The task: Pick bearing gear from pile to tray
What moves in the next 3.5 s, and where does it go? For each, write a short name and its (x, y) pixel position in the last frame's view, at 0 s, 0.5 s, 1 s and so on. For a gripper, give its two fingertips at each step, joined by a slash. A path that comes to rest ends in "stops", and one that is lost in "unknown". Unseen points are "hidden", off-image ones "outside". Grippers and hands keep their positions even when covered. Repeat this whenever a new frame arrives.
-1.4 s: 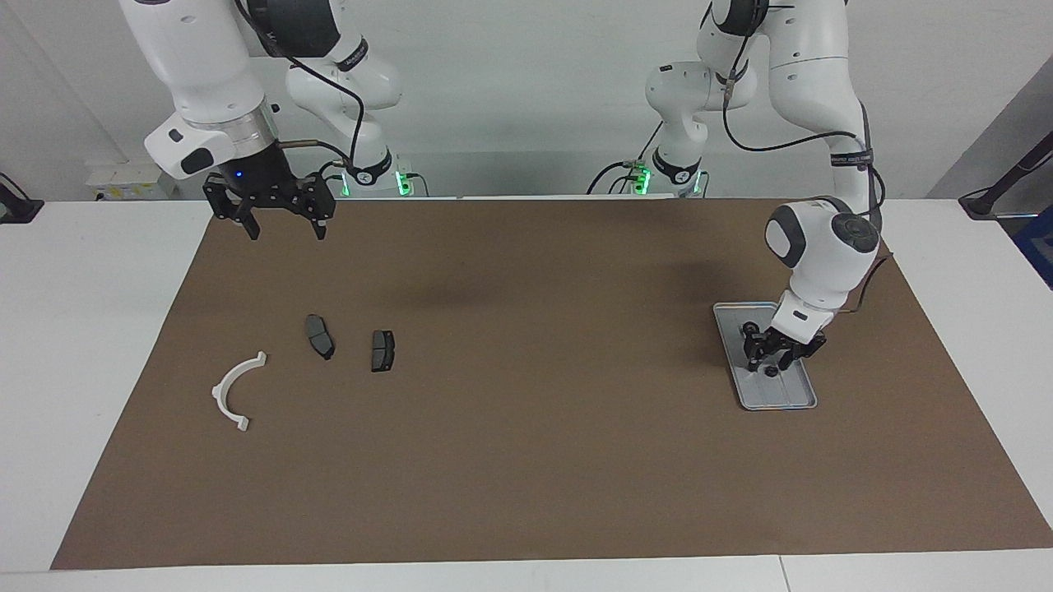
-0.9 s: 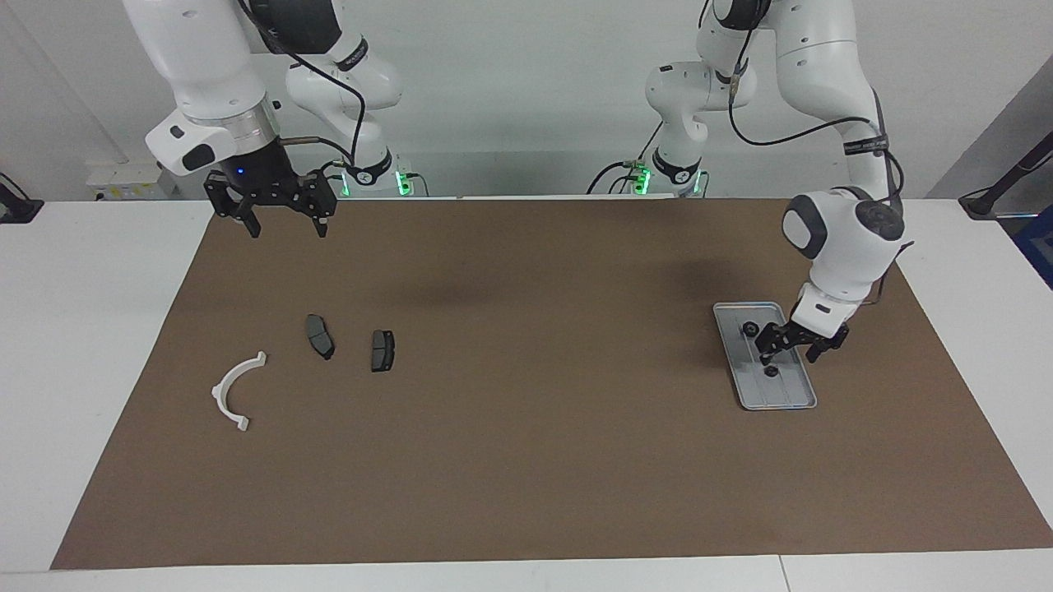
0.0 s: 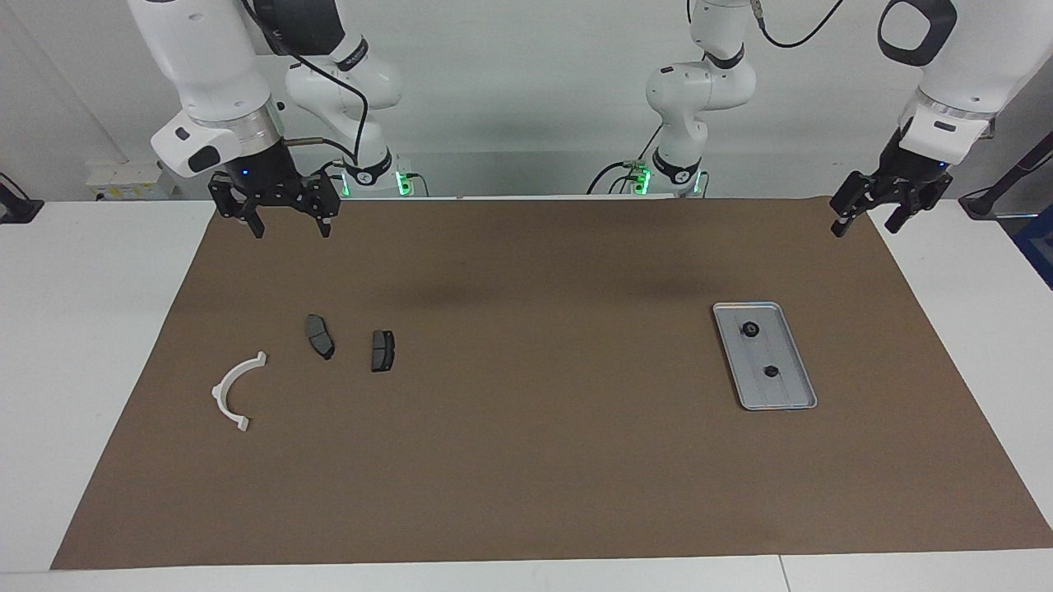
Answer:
robot's left gripper: (841, 233)/(891, 229) (807, 242)/(859, 241) (809, 228)/(861, 227) (799, 224)/(853, 223) stops

